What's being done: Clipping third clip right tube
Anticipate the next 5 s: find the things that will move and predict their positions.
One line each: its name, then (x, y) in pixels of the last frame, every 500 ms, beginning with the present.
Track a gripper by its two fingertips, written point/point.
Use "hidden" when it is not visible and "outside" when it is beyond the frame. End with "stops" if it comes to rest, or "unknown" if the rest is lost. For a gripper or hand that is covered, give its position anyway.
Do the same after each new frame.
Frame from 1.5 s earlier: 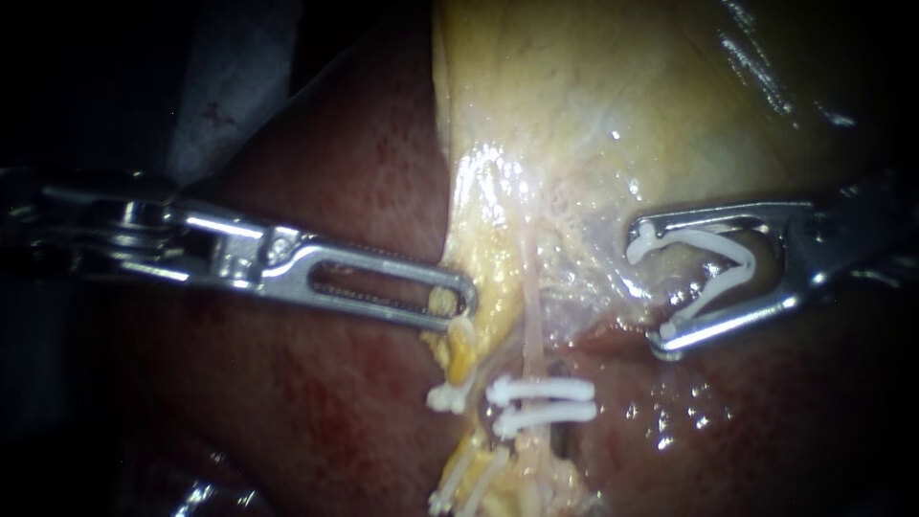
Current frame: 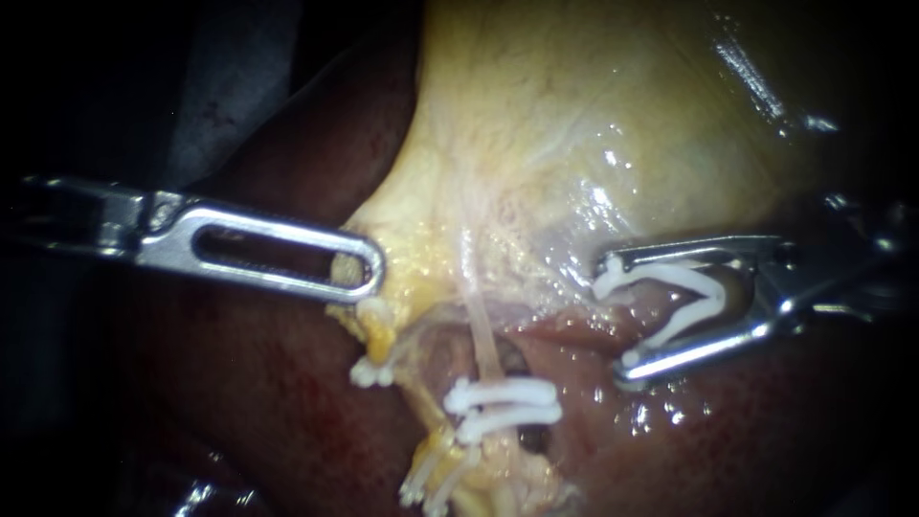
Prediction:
white surgical clip: (665, 307) (626, 321) (588, 334) (553, 344) (532, 340) (504, 343) (491, 339) (486, 330) (488, 323) (489, 320) (495, 304)
thin pink tube: (484, 348) (484, 347) (484, 345) (482, 344) (473, 341) (464, 341) (457, 339) (455, 336) (469, 336) (473, 336) (481, 336)
closed white clip: (501, 393) (501, 393) (501, 393) (500, 393) (494, 394) (485, 396) (479, 396) (478, 392) (487, 391) (489, 389) (494, 383)
closed white clip: (508, 421) (509, 420) (509, 420) (509, 419) (504, 416) (496, 416) (491, 412) (490, 408) (496, 406) (498, 406) (504, 406)
left gripper: (383, 274)/(379, 267) (387, 278)/(382, 271) (391, 283)/(385, 275) (394, 286)/(388, 279) stops
right gripper: (597, 260)/(617, 379) (561, 277)/(578, 387) (525, 294)/(539, 396) (492, 306)/(504, 400) (472, 302)/(484, 393) (445, 309)/(455, 396) (435, 311)/(442, 393) (431, 307)/(434, 381) (431, 305)/(437, 370) (434, 307)/(436, 362) (435, 314)/(434, 329)

